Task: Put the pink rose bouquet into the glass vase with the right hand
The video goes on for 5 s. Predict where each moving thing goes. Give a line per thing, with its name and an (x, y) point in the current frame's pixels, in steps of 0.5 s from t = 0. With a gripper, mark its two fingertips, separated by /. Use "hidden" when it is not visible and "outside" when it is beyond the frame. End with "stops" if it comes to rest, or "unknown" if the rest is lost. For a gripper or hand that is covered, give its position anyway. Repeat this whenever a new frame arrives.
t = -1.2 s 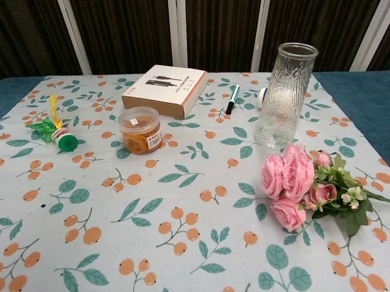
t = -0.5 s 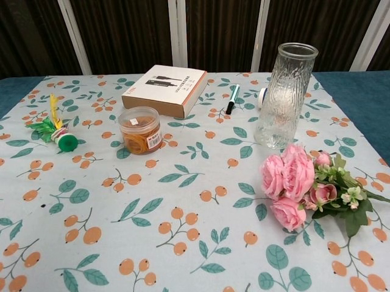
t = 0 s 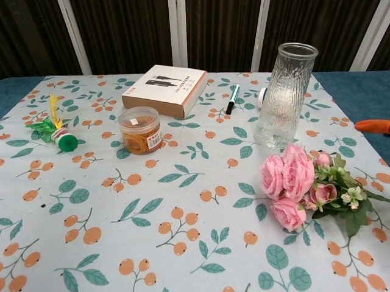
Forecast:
pink rose bouquet: (314, 188) (314, 189) (315, 191) (334, 136) (364, 19) (347, 11) (307, 13) (304, 18) (296, 22) (294, 27) (296, 29)
orange-tipped gripper: (355, 126)/(389, 195) (306, 146)/(334, 217) (292, 153)/(310, 212) (309, 107)/(319, 139) (341, 0)/(345, 7) outside outside outside outside (292, 0)/(277, 0) (308, 0)/(286, 2)

